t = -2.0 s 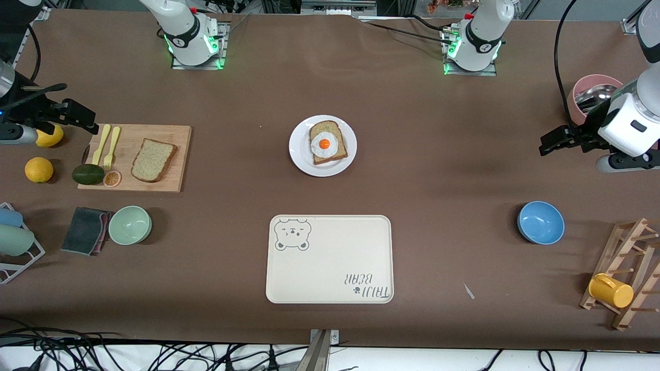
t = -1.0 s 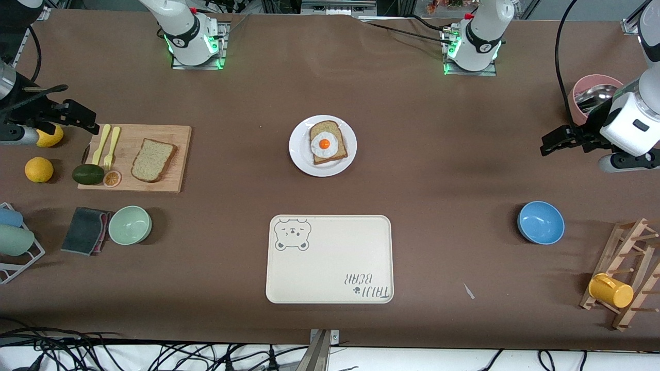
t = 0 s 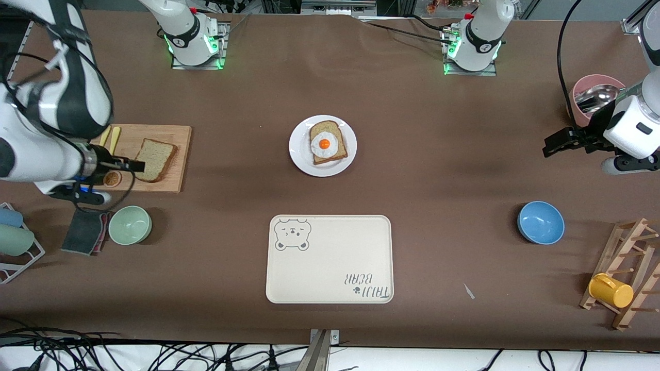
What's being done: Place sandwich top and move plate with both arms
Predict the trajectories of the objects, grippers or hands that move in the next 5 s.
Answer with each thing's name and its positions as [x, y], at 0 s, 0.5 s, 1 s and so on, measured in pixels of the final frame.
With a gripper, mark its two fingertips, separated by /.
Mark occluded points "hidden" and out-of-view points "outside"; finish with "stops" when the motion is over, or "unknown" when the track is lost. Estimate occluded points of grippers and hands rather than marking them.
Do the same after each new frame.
plain bread slice: [154, 160] [154, 160] [154, 160] [154, 160] [154, 160] [160, 156] hidden [245, 131] [295, 127] [318, 137] [320, 141]
robot's right gripper: [111, 159]/[142, 165] [128, 166]/[154, 179] [141, 170]/[161, 181] [149, 172]/[158, 178] [152, 174]/[156, 176] [161, 175]/[163, 176] [185, 166]/[187, 167] [245, 148]/[247, 149] [302, 141]/[304, 141] [325, 142]/[328, 143] [321, 150]/[328, 151]

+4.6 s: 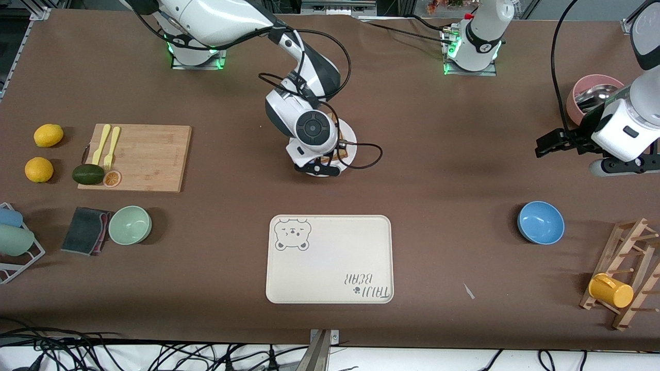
robot's left gripper: [538, 153]/[576, 151] [535, 155]/[573, 153] [535, 156]/[573, 153] [535, 156]/[573, 153] [535, 156]/[573, 153] [535, 156]/[573, 153] [536, 156]/[574, 153] [536, 156]/[574, 153] [536, 156]/[573, 153] [531, 155]/[569, 153] [502, 159]/[534, 158]
robot's right gripper: [325, 144]/[327, 145] [319, 151]/[330, 153] [304, 158]/[333, 163] [225, 168]/[258, 173] [120, 171]/[156, 176] [62, 161]/[101, 162] [66, 152]/[105, 152] [54, 132]/[93, 132] [45, 127]/[85, 128] stops

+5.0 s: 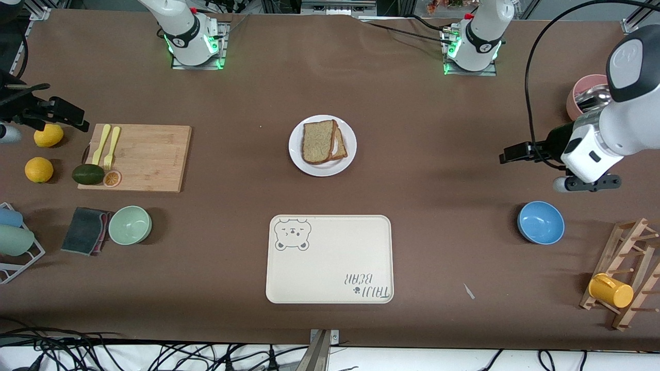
robot's left gripper: [500, 159]/[532, 158] [467, 163]/[490, 162] [442, 167]/[459, 168] [415, 164]/[428, 168] [392, 149]/[402, 158] [361, 138]/[372, 148] [346, 134]/[357, 144] [346, 136]/[356, 146] [341, 134]/[349, 142] [341, 136]/[346, 141] [344, 139]/[345, 140]

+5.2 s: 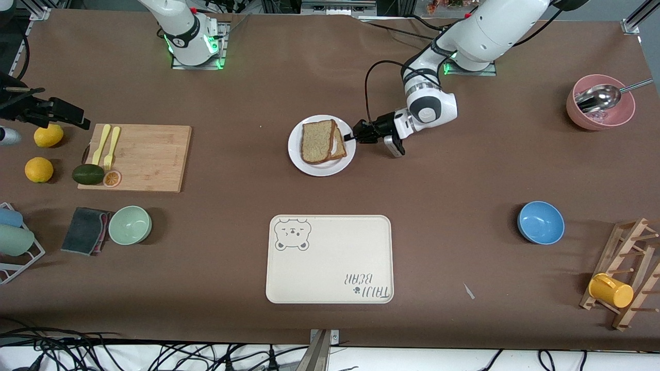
plain bread slice: [319, 141] [318, 139] [320, 146] [321, 160] [324, 179] [333, 206] [337, 232] [342, 257] [343, 265] stops
white round plate: [322, 145] [321, 144] [324, 151] [326, 165] [331, 184] [339, 210] [345, 234] [350, 259] [351, 266] stops
toast with fried egg: [327, 142] [326, 141] [329, 149] [332, 162] [337, 180] [346, 205] [351, 229] [357, 253] [357, 260] stops
robot's left gripper: [344, 139]/[345, 140] [344, 140]/[345, 140] [347, 146]/[348, 146] [347, 157]/[348, 157] [354, 174]/[355, 174] [364, 200]/[364, 200] [369, 230]/[370, 230] [374, 249]/[374, 249] [375, 254]/[379, 254] [380, 252]/[392, 251] [399, 238]/[417, 241]

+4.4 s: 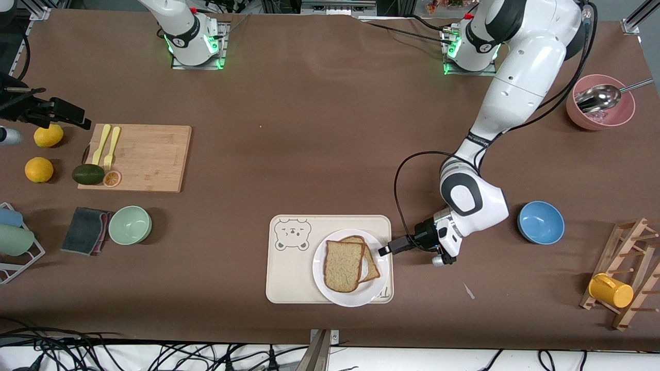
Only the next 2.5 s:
robot's left gripper: [379, 253]/[390, 252] [396, 240]/[412, 242] [423, 219]/[444, 226] [465, 196]/[490, 205] [503, 168]/[534, 173] [550, 148]/[590, 148]
robot's right gripper: [50, 125]/[88, 126] [50, 125]/[88, 126] [50, 125]/[88, 126] [39, 136]/[78, 137] stops

